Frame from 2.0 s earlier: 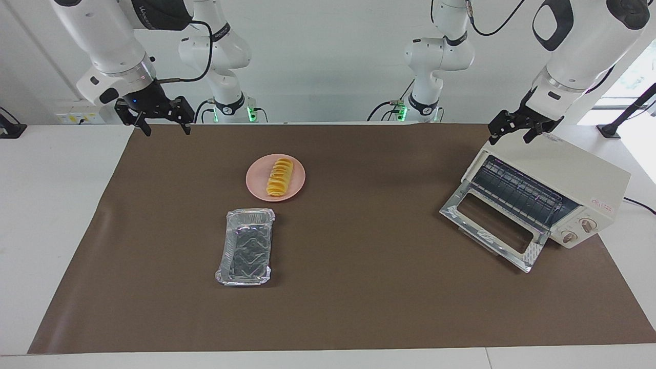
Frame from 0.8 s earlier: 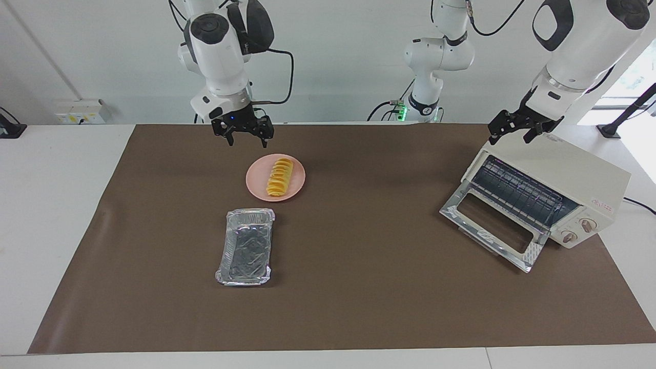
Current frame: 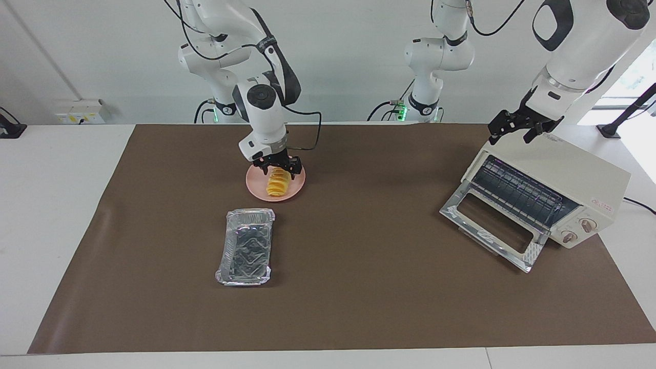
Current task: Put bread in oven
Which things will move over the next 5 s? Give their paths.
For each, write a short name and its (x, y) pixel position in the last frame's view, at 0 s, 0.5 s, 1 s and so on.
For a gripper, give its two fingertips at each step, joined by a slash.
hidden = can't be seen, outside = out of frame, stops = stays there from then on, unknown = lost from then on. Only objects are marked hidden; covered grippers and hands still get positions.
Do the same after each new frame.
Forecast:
yellow ridged bread loaf: (280, 177) (280, 177) (283, 175) (260, 186) (250, 221) (246, 242) (252, 252) (255, 255) stops
robot's right gripper: (267, 174)/(292, 178) (270, 180)/(290, 184) (278, 180)/(285, 182) (259, 191)/(264, 191) (245, 225)/(251, 225) (243, 248)/(248, 248) (247, 257)/(253, 257) (241, 257)/(258, 256) (229, 252)/(260, 250) (214, 248)/(245, 247) (212, 252)/(238, 250)

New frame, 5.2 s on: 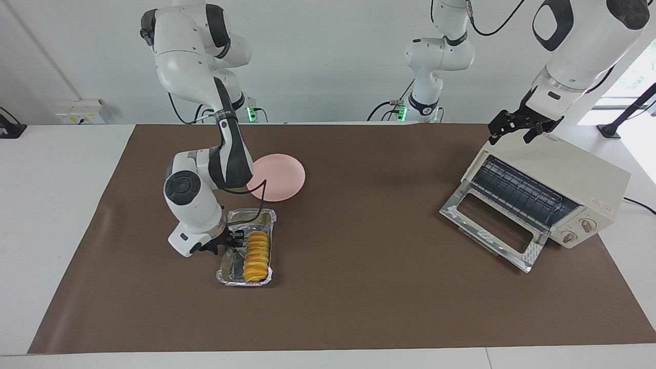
yellow ridged bread loaf: (256, 256) (256, 254) (278, 239) (336, 218) (380, 213) (384, 220) stops
aluminium foil tray: (248, 246) (248, 245) (272, 229) (331, 209) (377, 205) (380, 212) stops
robot's left gripper: (494, 142)/(527, 140) (494, 142)/(527, 140) (494, 142)/(527, 140) (494, 142)/(527, 140) (494, 142)/(527, 140) (494, 142)/(527, 140) (494, 142)/(527, 140) (494, 142)/(527, 140) (451, 154)/(485, 154) (379, 191)/(410, 192) (358, 195)/(386, 196)
robot's right gripper: (216, 252)/(235, 250) (228, 250)/(228, 250) (237, 234)/(238, 234) (313, 206)/(314, 206) (358, 207)/(358, 207) (358, 214)/(359, 214) (348, 211)/(367, 211) (294, 206)/(325, 210) (222, 189)/(255, 188) (160, 174)/(196, 169) (155, 146)/(191, 142)

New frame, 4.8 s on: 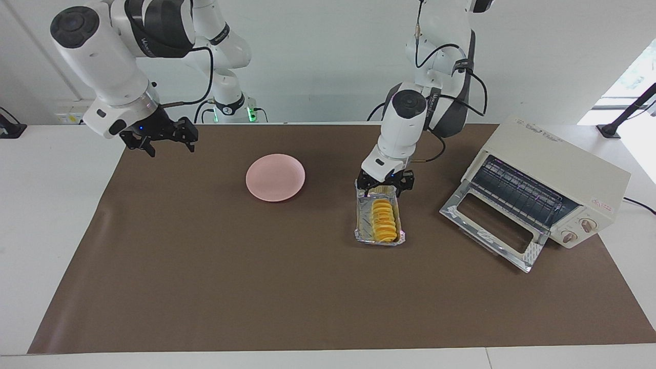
yellow ridged bread loaf: (383, 220) (383, 220) (383, 220) (382, 219) (386, 218) (446, 215) (502, 211) (523, 203) (531, 196) stops
aluminium foil tray: (378, 211) (378, 211) (378, 211) (378, 210) (383, 210) (439, 207) (494, 207) (515, 200) (524, 192) stops
robot's left gripper: (368, 196)/(397, 197) (351, 200)/(376, 200) (354, 206)/(368, 206) (355, 211)/(358, 211) (360, 211)/(360, 211) (418, 209)/(419, 209) (479, 216)/(480, 215) (504, 211)/(504, 211) (515, 204)/(516, 204) (510, 201)/(511, 201) (509, 209)/(520, 197)
robot's right gripper: (155, 154)/(191, 150) (149, 144)/(185, 142) (146, 139)/(182, 137) stops

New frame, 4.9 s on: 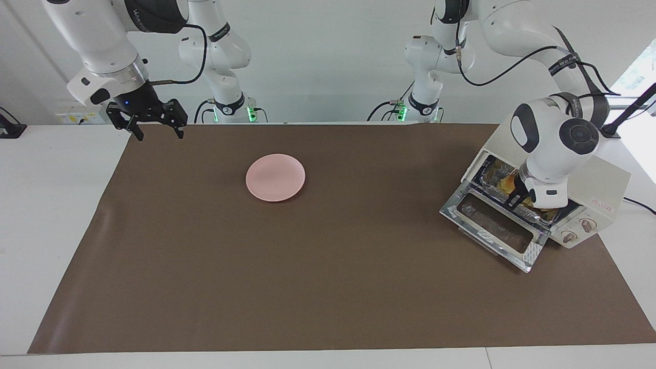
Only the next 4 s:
robot's left gripper: (509, 208)/(518, 197) (508, 219)/(529, 199) (506, 174)/(535, 163) (504, 135)/(536, 132) (498, 130)/(532, 130) (497, 127)/(531, 127) (493, 131)/(527, 131) stops

